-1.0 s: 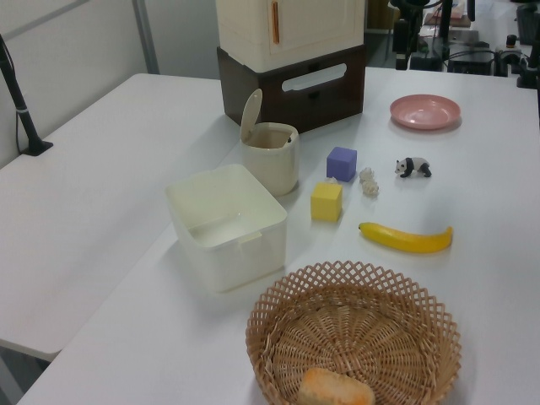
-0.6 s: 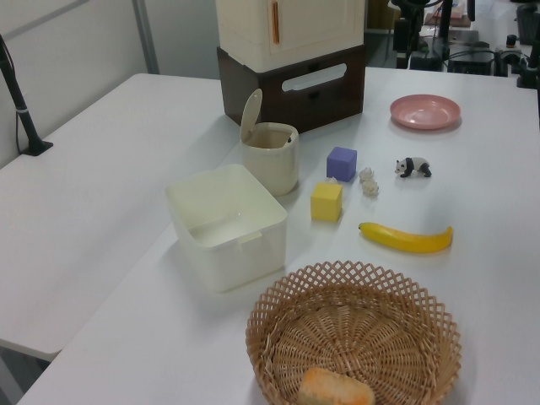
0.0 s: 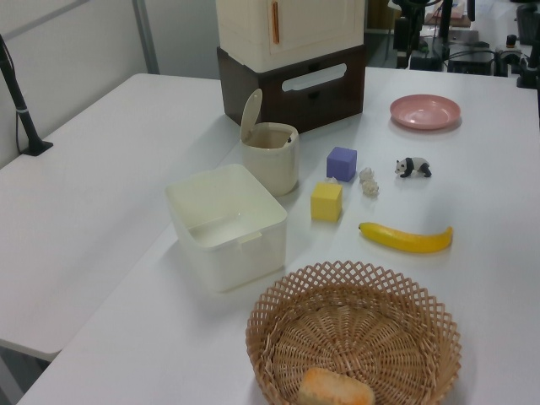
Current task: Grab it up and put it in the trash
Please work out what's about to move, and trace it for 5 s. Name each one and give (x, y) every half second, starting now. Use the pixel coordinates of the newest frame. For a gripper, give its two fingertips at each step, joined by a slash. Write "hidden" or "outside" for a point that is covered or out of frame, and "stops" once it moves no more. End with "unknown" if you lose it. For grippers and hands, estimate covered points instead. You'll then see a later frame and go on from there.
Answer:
gripper: (413, 50)/(402, 67) (413, 50)/(402, 67) (413, 50)/(402, 67) (413, 50)/(402, 67) (413, 50)/(402, 67) (411, 55)/(400, 72) (401, 65)/(390, 82) (394, 74)/(383, 91) (374, 109)/(364, 128) (367, 144)/(358, 163) (364, 169)/(355, 187)

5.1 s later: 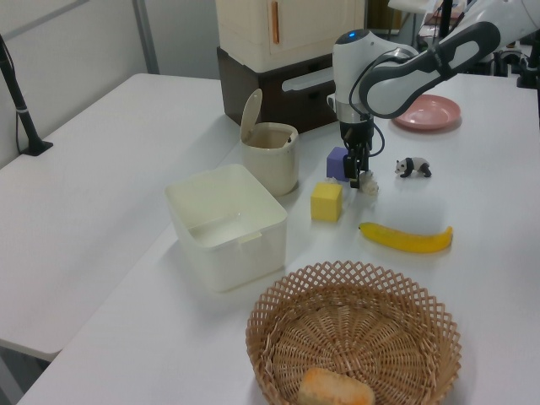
crumpled white paper ball: (366, 175) (366, 175) (366, 175) (366, 175) (366, 172) (355, 149) (330, 124) (295, 117) hidden hidden hidden
gripper: (364, 171)/(355, 187) (366, 168)/(357, 184) (370, 167)/(361, 182) (370, 173)/(365, 182) (371, 172)/(368, 178) (357, 146)/(354, 152) (332, 119)/(329, 124) (296, 111)/(292, 117) (277, 112)/(272, 120) (276, 112)/(266, 127) (285, 111)/(275, 128)

